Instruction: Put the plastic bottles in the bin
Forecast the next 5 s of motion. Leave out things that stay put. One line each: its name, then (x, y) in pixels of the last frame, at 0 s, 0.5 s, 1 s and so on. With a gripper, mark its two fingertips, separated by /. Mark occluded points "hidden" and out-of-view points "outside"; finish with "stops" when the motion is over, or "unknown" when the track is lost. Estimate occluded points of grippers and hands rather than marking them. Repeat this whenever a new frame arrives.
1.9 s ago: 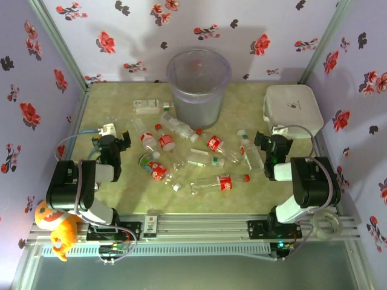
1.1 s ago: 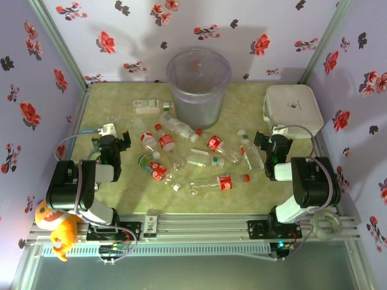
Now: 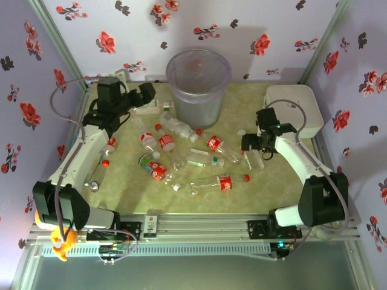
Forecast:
translucent bin: (198, 88) (198, 88) (198, 88) (203, 91) (207, 94) (210, 96) stops
square bottle with white and red label: (251, 152) (251, 151) (251, 151) (254, 119) (257, 88) (248, 71) (222, 75) (210, 82) (213, 101) (214, 110) (214, 111)
left gripper: (147, 84)/(152, 97) (159, 79)/(162, 90) (171, 74)/(172, 84) (173, 73)/(173, 83) (174, 72)/(175, 82) (176, 72)/(177, 82) (178, 72)/(179, 82) (180, 71)/(181, 79) stops
right gripper: (243, 146)/(261, 147) (243, 150)/(261, 151) (243, 153)/(260, 155) (245, 125)/(263, 128) (248, 97)/(265, 101) (239, 81)/(256, 84) (215, 82)/(230, 83) (203, 87)/(218, 88) (202, 85)/(222, 86) (214, 95)/(238, 96) (219, 127)/(239, 123)

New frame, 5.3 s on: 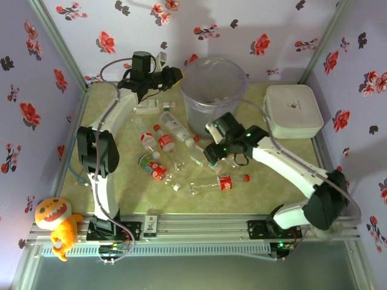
square bottle with green neck band: (204, 158) (203, 159) (202, 160) (202, 155) (201, 131) (209, 86) (214, 71) (216, 85) (216, 98) (215, 103) (214, 106)
right gripper: (207, 158)/(221, 149) (197, 164)/(212, 155) (192, 167)/(208, 157) (193, 162)/(208, 153) (194, 139)/(209, 130) (201, 93)/(217, 88) (205, 69)/(220, 70) (207, 80)/(222, 82) (209, 94)/(224, 95) stops

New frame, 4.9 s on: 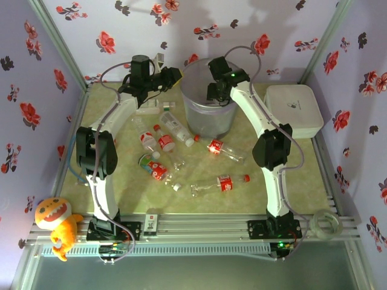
square bottle with white label: (152, 107) (152, 107) (152, 107) (152, 107) (152, 107) (152, 107) (152, 107) (153, 108) (153, 108) (152, 105) (142, 82)
left gripper: (180, 71)/(181, 79) (180, 71)/(181, 79) (179, 69)/(178, 81) (179, 67)/(174, 83) (176, 65)/(168, 84) (148, 65)/(147, 76) (153, 94)/(147, 102) (156, 100)/(151, 110) (157, 104)/(154, 116) (154, 104)/(151, 117) (140, 88)/(146, 95)
right gripper: (208, 97)/(225, 98) (205, 83)/(224, 84) (192, 99)/(211, 96) (177, 122)/(194, 115) (165, 143)/(180, 131) (184, 126)/(201, 118) (228, 121)/(248, 121) (230, 122)/(249, 123) (231, 123)/(250, 124) (230, 123)/(250, 124) (222, 113)/(240, 114)

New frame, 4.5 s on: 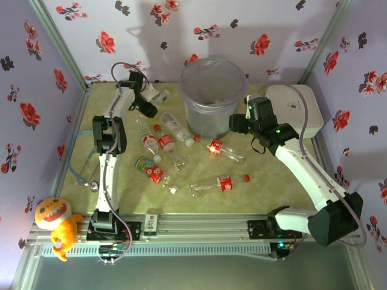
square bottle with white label: (152, 105) (142, 80) (152, 68) (175, 71) (188, 74) (201, 74) (227, 69) (219, 76) (217, 84) (216, 93) (215, 100)
left gripper: (154, 104)/(151, 117) (139, 87)/(146, 93) (145, 82)/(158, 84) (168, 88)/(180, 91) (175, 86)/(190, 94) (178, 80)/(198, 94) (169, 72)/(188, 80) (183, 77)/(189, 84) (186, 77)/(190, 84) stops
right gripper: (230, 123)/(250, 124) (221, 112)/(239, 113) (203, 96)/(220, 97) (185, 80)/(199, 77) (185, 72)/(198, 69) (195, 68)/(209, 70) (224, 60)/(236, 68) (212, 70)/(227, 75) (207, 77)/(224, 82) (204, 82)/(223, 90) (201, 88)/(222, 97)

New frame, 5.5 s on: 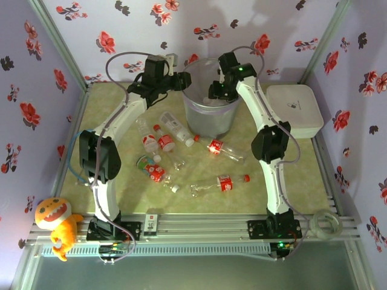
right gripper: (210, 94)/(226, 97) (200, 101)/(218, 101) (196, 100)/(216, 101) (194, 98)/(215, 102) (202, 100)/(221, 102) (209, 99)/(226, 100) (212, 101)/(231, 101) (191, 135)/(208, 130) (171, 160)/(185, 152) (169, 163)/(182, 155) (171, 163)/(184, 155)

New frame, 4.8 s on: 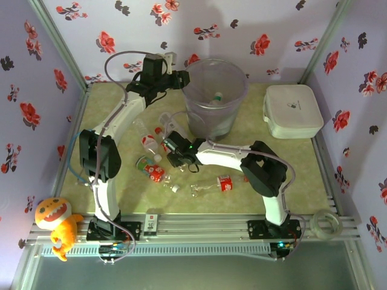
red-capped cola bottle: (171, 150) (176, 153) (192, 147) (208, 141) (213, 122) (210, 93) (207, 80) (209, 89) (210, 92) (212, 92) (210, 96)
right gripper: (171, 163)/(183, 156) (171, 163)/(185, 154) (190, 159)/(204, 149) (208, 154)/(222, 145) (212, 134)/(226, 127) (205, 104)/(220, 101) (199, 89)/(215, 88) (195, 92)/(218, 91) (199, 86)/(220, 86) (197, 90)/(218, 90) (216, 94)/(238, 94)

